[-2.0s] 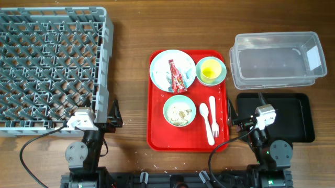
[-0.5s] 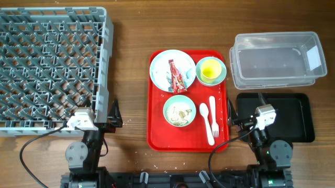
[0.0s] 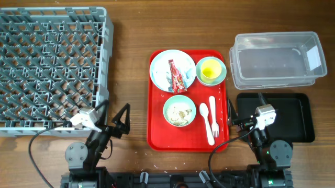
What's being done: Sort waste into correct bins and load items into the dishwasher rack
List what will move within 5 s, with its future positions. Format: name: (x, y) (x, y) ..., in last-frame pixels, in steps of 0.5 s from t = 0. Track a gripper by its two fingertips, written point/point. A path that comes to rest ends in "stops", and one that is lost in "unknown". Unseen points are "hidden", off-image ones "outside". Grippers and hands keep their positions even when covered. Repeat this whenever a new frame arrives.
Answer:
red snack wrapper: (177, 78) (177, 78) (177, 78) (177, 78) (177, 78) (177, 78) (177, 78) (177, 79) (177, 80) (179, 77) (190, 63)
robot's left gripper: (108, 100)/(127, 105) (116, 98)/(130, 113) (106, 93)/(126, 95) (79, 92)/(104, 85) (81, 100)/(105, 92) (82, 105)/(106, 96) stops
robot's right gripper: (229, 100)/(258, 93) (229, 100)/(258, 93) (229, 100)/(258, 93) (212, 115)/(232, 98) (231, 120)/(228, 103) (224, 73)/(239, 67) (160, 77)/(186, 68) (162, 71)/(172, 71) (170, 76)/(175, 76) (174, 71)/(174, 71) (174, 62)/(175, 62)

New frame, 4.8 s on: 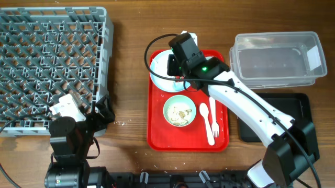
red snack wrapper: (180, 70) (206, 52) (231, 34) (274, 54) (271, 62) (269, 66) (269, 66) hidden (269, 66) hidden hidden
small white tissue: hidden hidden (219, 34) (271, 42) hidden hidden (265, 56) hidden (265, 56) stops
large crumpled white napkin: (175, 71) (175, 71) (175, 71) (175, 71) (175, 71) (175, 71) (175, 71) (186, 52) (237, 37) (250, 51) (263, 65)
robot's right gripper: (176, 61)/(176, 61) (173, 68)/(173, 68) (210, 33)/(210, 33) (278, 37)/(281, 41) (240, 26)/(252, 32) (163, 66)/(181, 62) (167, 77)/(178, 75) (173, 69)/(173, 69) (247, 31)/(247, 31) (268, 33)/(283, 49) (261, 38)/(284, 54)

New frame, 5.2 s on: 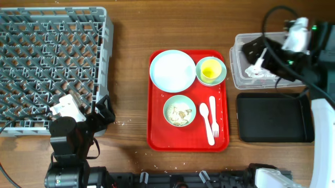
robot's left gripper: (82, 106)/(106, 97) (82, 106)/(106, 97) (82, 106)/(106, 97) (82, 106)/(106, 97) (82, 106)/(106, 97) (82, 106)/(106, 97) (82, 106)/(106, 97) (82, 106)/(106, 97) (82, 106)/(106, 97) (82, 106)/(106, 97) (102, 107)/(120, 99)
robot's right gripper: (238, 49)/(261, 58) (179, 78)/(195, 75) (167, 80)/(185, 77) (196, 58)/(220, 63) (243, 49)/(268, 61) (255, 53)/(282, 64) (255, 61)/(282, 74) (266, 67)/(294, 84) (267, 75)/(295, 93) stops

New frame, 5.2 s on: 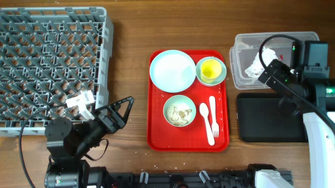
robot's left gripper: (118, 102)/(130, 99) (130, 95)/(148, 91) (144, 64)/(170, 62) (171, 92)/(191, 96) (181, 101)/(198, 107) (101, 82)/(128, 72) (67, 90)/(89, 71) (59, 96)/(80, 75) stops
robot's right gripper: (268, 73)/(296, 91) (268, 73)/(296, 91) (268, 73)/(296, 92) (268, 73)/(296, 92) (268, 74)/(296, 92) (268, 73)/(296, 92) (217, 75)/(240, 85) (163, 115)/(184, 112) (157, 110)/(171, 107) (157, 114)/(166, 111) (157, 120)/(166, 117)

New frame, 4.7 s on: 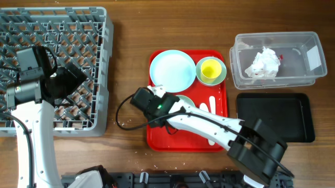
mint green bowl: (180, 111) (180, 111) (181, 113) (182, 113) (202, 105) (240, 95) (267, 99) (278, 104) (271, 111) (270, 108) (274, 110)
rice and food scraps: hidden (180, 114) hidden hidden (202, 108) (240, 98) (269, 100) (283, 106) (278, 117) (277, 114) (281, 122)
robot's right gripper: (157, 116)/(166, 114) (160, 119)/(168, 116) (166, 119)/(167, 118) (167, 118)/(167, 118) (189, 104)/(190, 104) (226, 87)/(226, 87) (261, 84)/(262, 84) (275, 89)/(276, 90) (272, 97)/(272, 97) (273, 95)/(273, 95) (284, 98)/(283, 98)

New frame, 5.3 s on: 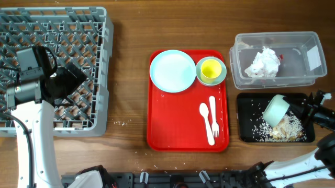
mint green bowl: (276, 111) (278, 104) (279, 104) (280, 105) (285, 103) (240, 111) (196, 120) (179, 120) (176, 121) stops
robot's right gripper: (284, 99)/(283, 99) (287, 94)/(287, 94) (289, 94)/(289, 94) (288, 95)/(288, 96) (292, 93)/(292, 93) (247, 76)/(247, 77) (176, 116)/(176, 116) (164, 121)/(169, 121) (163, 111)/(177, 109) (246, 58)/(275, 71) (221, 63)/(249, 70)

